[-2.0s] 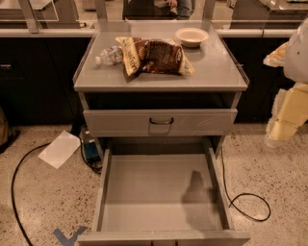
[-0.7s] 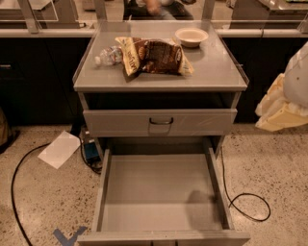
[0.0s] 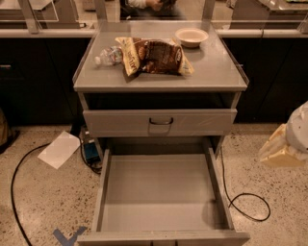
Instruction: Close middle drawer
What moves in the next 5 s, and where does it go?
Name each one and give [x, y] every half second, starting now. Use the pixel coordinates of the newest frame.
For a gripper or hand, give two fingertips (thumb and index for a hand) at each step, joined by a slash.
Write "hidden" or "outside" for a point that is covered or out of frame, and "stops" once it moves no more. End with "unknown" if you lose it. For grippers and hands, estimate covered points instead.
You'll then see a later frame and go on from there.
robot gripper: [260, 154]/[261, 161] [257, 165]/[258, 172] [250, 181]/[251, 187] [238, 198]/[240, 204] [220, 216]/[222, 222] [218, 219]/[220, 225] [213, 228]/[215, 234] [206, 236]/[208, 242] [204, 238]/[205, 244] [201, 243]/[203, 244] [199, 244]/[202, 244]
human hand on the left: [161, 4]/[159, 9] [152, 2]/[151, 6] [149, 2]/[148, 6] [150, 2]/[148, 6] [152, 1]/[150, 5] [152, 1]/[150, 5] [150, 1]/[148, 4] [147, 2]/[144, 5] [146, 3]/[143, 7] [151, 5]/[149, 11] [156, 6]/[154, 12]
human hand on the right: outside [160, 1]/[162, 4] [161, 1]/[163, 4] [162, 1]/[164, 4] [162, 1]/[164, 4] [161, 1]/[163, 4] [162, 1]/[164, 3] [170, 5]/[170, 10] [172, 6]/[171, 11] [173, 2]/[175, 6] [177, 2]/[179, 6]

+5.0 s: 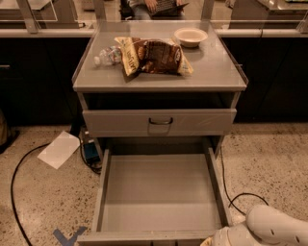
grey drawer with black handle: [161, 192] [161, 192] [161, 192] [161, 190] [161, 189] [161, 185] [161, 178] [161, 176] [161, 173] stops
robot gripper: [199, 244]/[202, 244] [194, 244]/[197, 244] [189, 244]/[192, 244] [181, 242]/[183, 244] [179, 241]/[180, 244] [176, 235]/[177, 240] [174, 226]/[175, 231] [175, 221]/[176, 226] stops
human hand on the left: [156, 6]/[154, 12] [158, 5]/[157, 11] [159, 6]/[158, 11] [161, 5]/[160, 11] [159, 5]/[157, 9] [160, 5]/[158, 9] [159, 6]/[157, 12] [152, 6]/[150, 11] [140, 11]/[138, 16] [133, 14]/[131, 19] [132, 14]/[130, 19]
human hand on the right: [177, 2]/[179, 6] [174, 3]/[177, 7] [170, 5]/[173, 9] [169, 5]/[171, 9] [169, 6]/[171, 10] [170, 6]/[172, 9] [170, 5]/[173, 9] [172, 9]/[174, 13] [170, 15]/[172, 19] [167, 16]/[169, 20] [166, 16]/[168, 20]

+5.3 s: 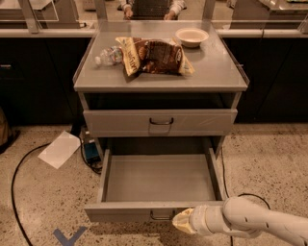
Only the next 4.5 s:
grey drawer with black handle: [161, 171] [160, 167] [160, 164] [160, 157] [160, 151] [159, 144] [159, 142] [159, 139] [159, 135] [159, 135]
robot gripper: [173, 220]/[174, 224] [175, 213]/[176, 217] [175, 208]/[176, 212] [176, 201]/[177, 205] [178, 197]/[179, 201] [178, 182]/[179, 186] [178, 175]/[179, 178] [178, 169]/[179, 173] [178, 164]/[179, 167] [178, 161]/[179, 165]
human hand on the right: [165, 16]/[167, 20] [165, 16]/[168, 20] [165, 16]/[167, 20] [165, 16]/[167, 20] [166, 16]/[168, 20] [165, 16]/[167, 19] [163, 13]/[164, 17] [162, 10]/[162, 15] outside outside

